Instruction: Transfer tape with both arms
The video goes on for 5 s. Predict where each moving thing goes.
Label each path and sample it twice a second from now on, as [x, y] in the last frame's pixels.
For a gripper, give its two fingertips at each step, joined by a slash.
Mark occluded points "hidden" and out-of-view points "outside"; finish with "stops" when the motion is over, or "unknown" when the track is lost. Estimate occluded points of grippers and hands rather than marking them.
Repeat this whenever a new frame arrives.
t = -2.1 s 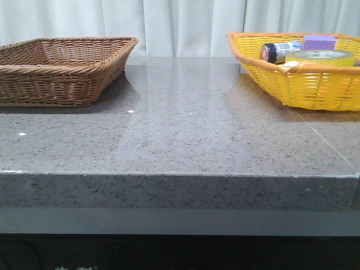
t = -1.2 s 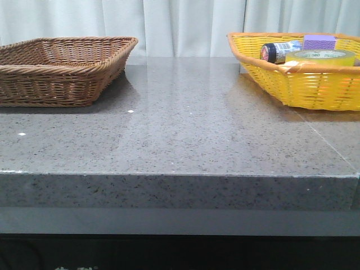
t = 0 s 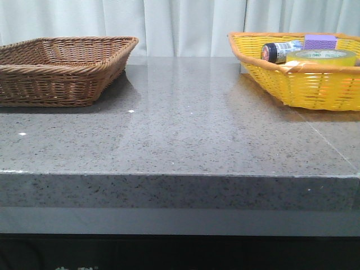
yellow tape roll: [321, 69] [321, 69] [321, 69] [321, 69] [321, 69] [321, 69] [321, 69] [322, 48] hidden hidden [170, 56]
robot's right gripper: outside outside outside outside outside [347, 31]/outside [329, 56]/[353, 59] [335, 52]/[347, 53] outside outside [182, 30]/[194, 30]

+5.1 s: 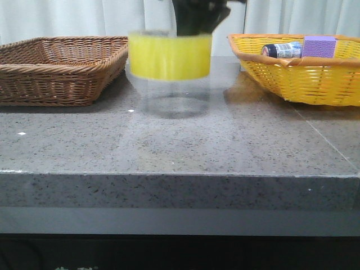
yellow tape roll: [170, 56] [179, 88] [178, 92] stops
robot's left gripper: outside outside outside outside outside outside outside outside outside/[137, 11] [172, 53]/[180, 67] [179, 94]/[187, 109]
robot's right gripper: [185, 47]/[196, 47] [189, 75]/[204, 72] outside outside outside outside stops

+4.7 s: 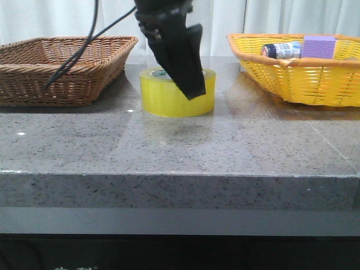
yellow tape roll: [178, 92] [178, 92] [173, 93] [177, 44] [157, 15] [101, 18] [46, 20] [52, 40] [59, 60] [61, 64] [61, 64]
robot's left gripper: [177, 72]/[185, 86] [176, 98]/[184, 113] [179, 104]/[182, 110] [187, 68]/[192, 73] [167, 8]/[175, 14] [101, 4]/[113, 7] [66, 23]/[78, 24] [74, 58]/[91, 59] [64, 36]/[92, 37] outside outside

